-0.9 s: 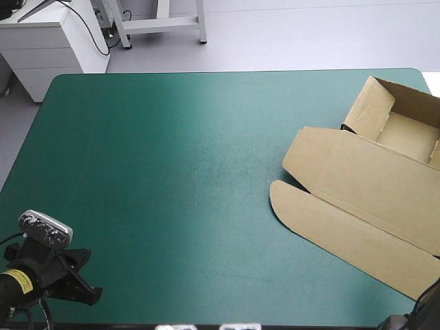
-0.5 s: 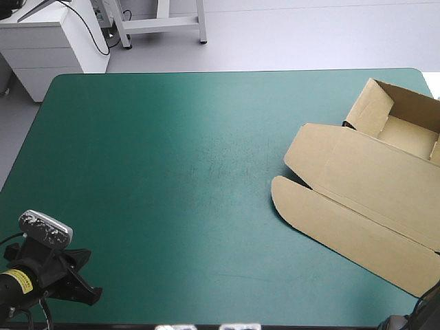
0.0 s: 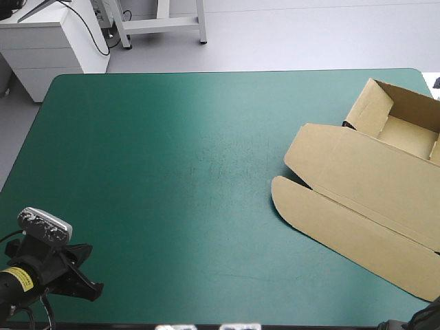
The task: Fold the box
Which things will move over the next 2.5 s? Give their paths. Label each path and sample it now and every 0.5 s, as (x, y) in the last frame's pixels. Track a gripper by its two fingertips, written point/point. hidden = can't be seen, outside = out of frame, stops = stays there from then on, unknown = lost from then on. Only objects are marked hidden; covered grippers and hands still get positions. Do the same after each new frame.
left gripper: (92, 247)/(103, 285) (96, 240)/(106, 280) (103, 242)/(111, 282) (117, 260)/(123, 297) (124, 269)/(127, 309) (121, 274)/(122, 322)
right gripper: (433, 87)/(439, 82) (381, 94)/(386, 89) (343, 173)/(352, 165) (343, 261)/(357, 233) (339, 309)/(351, 267) (338, 316)/(350, 271)

